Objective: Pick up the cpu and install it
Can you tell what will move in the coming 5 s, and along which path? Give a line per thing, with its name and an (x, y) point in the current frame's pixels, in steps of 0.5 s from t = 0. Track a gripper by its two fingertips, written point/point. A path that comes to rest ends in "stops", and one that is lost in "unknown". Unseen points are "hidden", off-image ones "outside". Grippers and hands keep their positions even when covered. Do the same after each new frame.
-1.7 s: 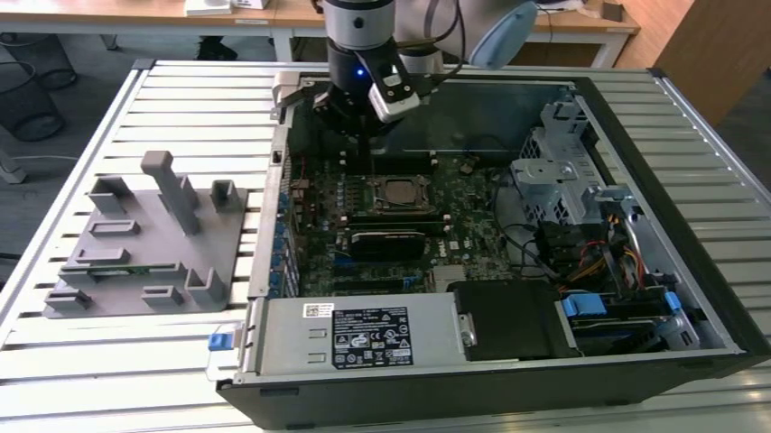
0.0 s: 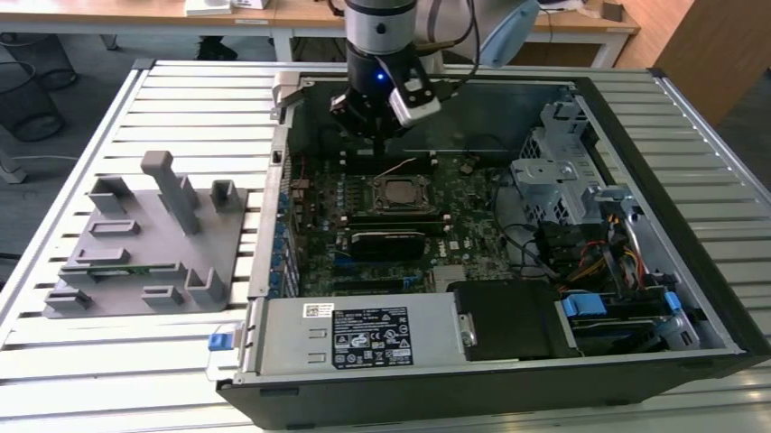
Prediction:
gripper: (378, 161)/(377, 161) (378, 163)/(377, 163) (380, 165)/(380, 165) (383, 166)/(383, 166) (385, 168)/(385, 168) (388, 168)/(388, 168) (390, 168)/(390, 168) (392, 168)/(391, 168) stops

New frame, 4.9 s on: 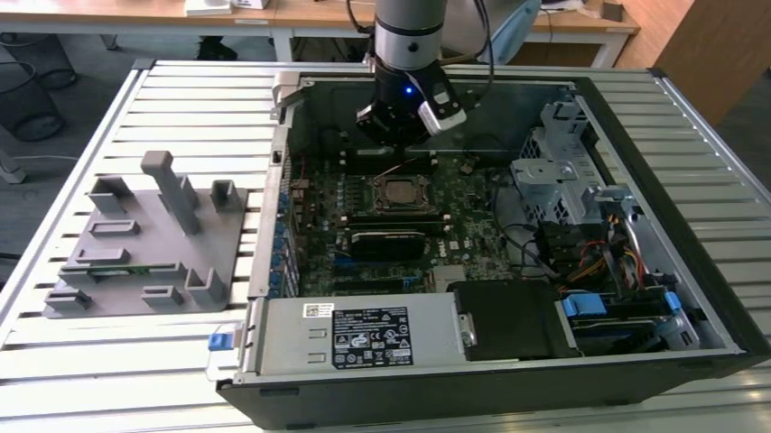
gripper: (397, 167)/(396, 167) (399, 167)/(399, 167) (401, 168)/(401, 168) (402, 170)/(402, 170) (403, 171)/(403, 171) (404, 172)/(404, 172) (405, 173)/(405, 173) stops

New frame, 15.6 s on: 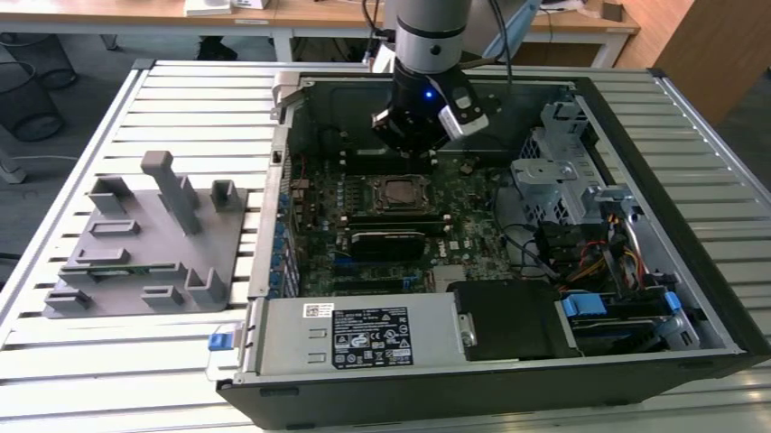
gripper: (411, 173)/(411, 173) (411, 174)/(411, 174) (412, 178)/(412, 178) (412, 181)/(412, 181) (413, 184)/(413, 184) (414, 181)/(413, 181) (414, 183)/(414, 183) (415, 190)/(414, 190) stops

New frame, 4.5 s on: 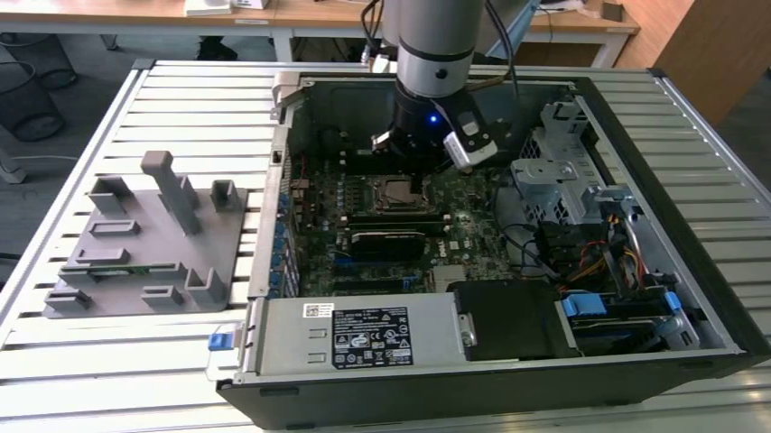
gripper: (414, 195)/(413, 195) (413, 195)/(413, 195) (413, 200)/(413, 200) (407, 203)/(407, 203) (404, 207)/(404, 207) (398, 209)/(398, 209) (396, 211)/(395, 211) (395, 214)/(394, 214) stops

